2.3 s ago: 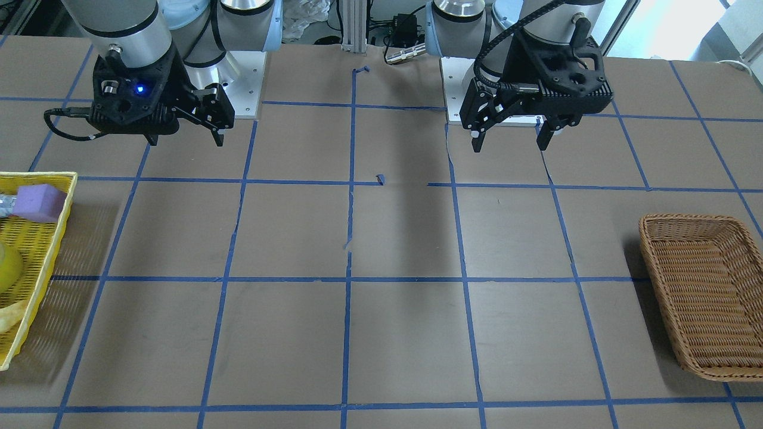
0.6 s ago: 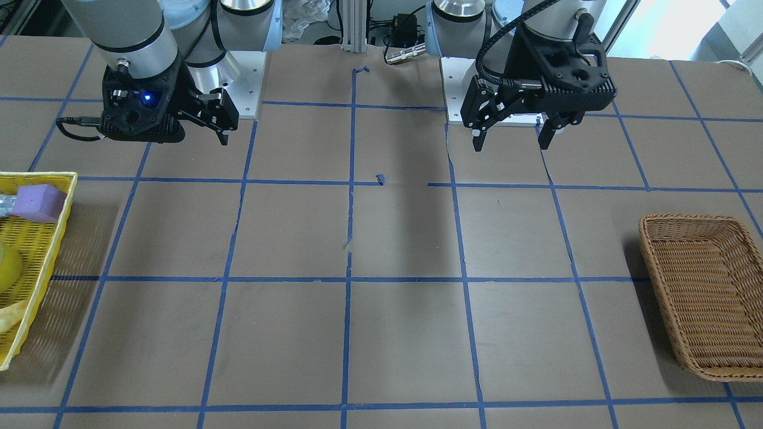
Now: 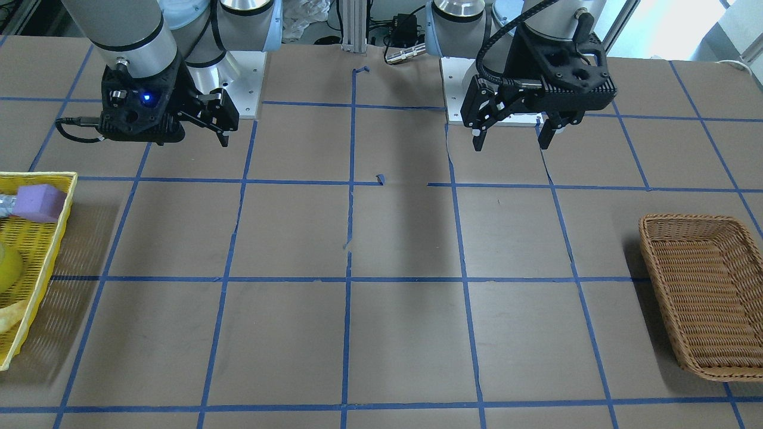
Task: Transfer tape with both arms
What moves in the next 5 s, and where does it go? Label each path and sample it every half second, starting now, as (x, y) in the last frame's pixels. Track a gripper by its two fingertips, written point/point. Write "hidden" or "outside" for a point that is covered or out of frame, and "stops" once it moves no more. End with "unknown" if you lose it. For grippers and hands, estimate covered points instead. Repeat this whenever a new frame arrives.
yellow tape roll: (1, 267) (1, 267) (1, 267) (1, 267) (1, 267) (1, 266) (1, 266) (27, 264) (61, 263) (198, 281) (285, 287)
robot's right gripper: (224, 142)/(166, 141) (186, 177)/(123, 177) (46, 216)/outside (1, 262)/outside (22, 272)/outside (26, 271)/outside (12, 270)/outside outside (55, 252)/(41, 250) (232, 272)/(220, 269) (342, 291)/(332, 287)

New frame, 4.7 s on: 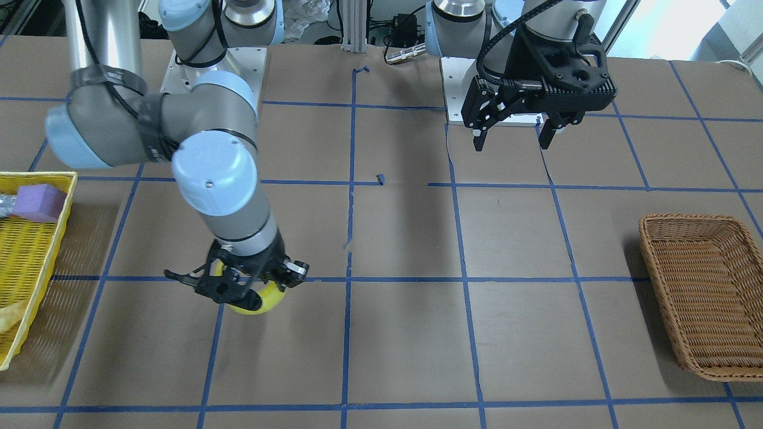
yellow tape roll: (253, 288) (301, 286) (349, 284) (354, 286) (354, 286) (354, 286) (356, 286) (394, 288) (432, 290) (488, 290) (601, 280)
robot's left gripper: (539, 145)/(480, 147) (543, 149)/(482, 149) (543, 148)/(483, 149) (543, 162)/(482, 164) (518, 190)/(469, 207) (431, 223)/(400, 253) (380, 242)/(354, 273) (366, 261)/(353, 275) (398, 281)/(389, 286) (532, 288)/(520, 288) (683, 273)/(670, 272)
robot's right gripper: (278, 282)/(268, 279) (359, 291)/(349, 288) (375, 290)/(366, 286) (377, 292)/(349, 281) (290, 275)/(240, 260) (213, 206)/(156, 195) (226, 187)/(169, 180) (227, 179)/(169, 172) (229, 165)/(170, 158) (229, 165)/(170, 157) (222, 165)/(163, 156)

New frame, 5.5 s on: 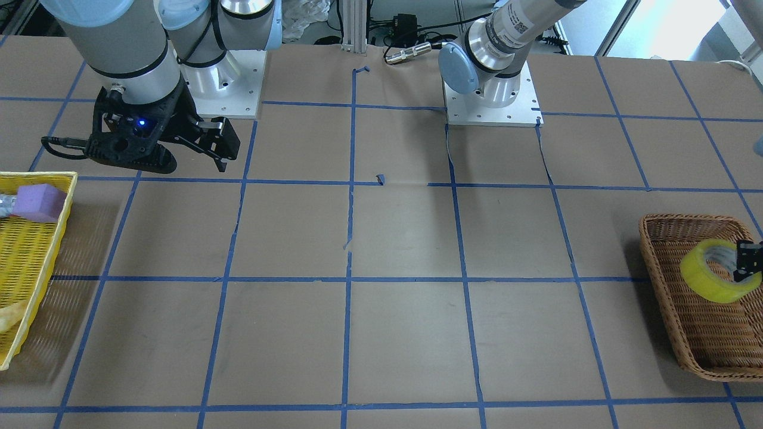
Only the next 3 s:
yellow tape roll: (718, 271) (717, 281) (717, 291) stops
robot's left gripper: (748, 281)/(737, 278) (755, 289)/(735, 283) (749, 278)/(695, 258) (652, 215)/(591, 203) (544, 154)/(484, 156) (505, 149)/(445, 147) (525, 158)/(463, 154)

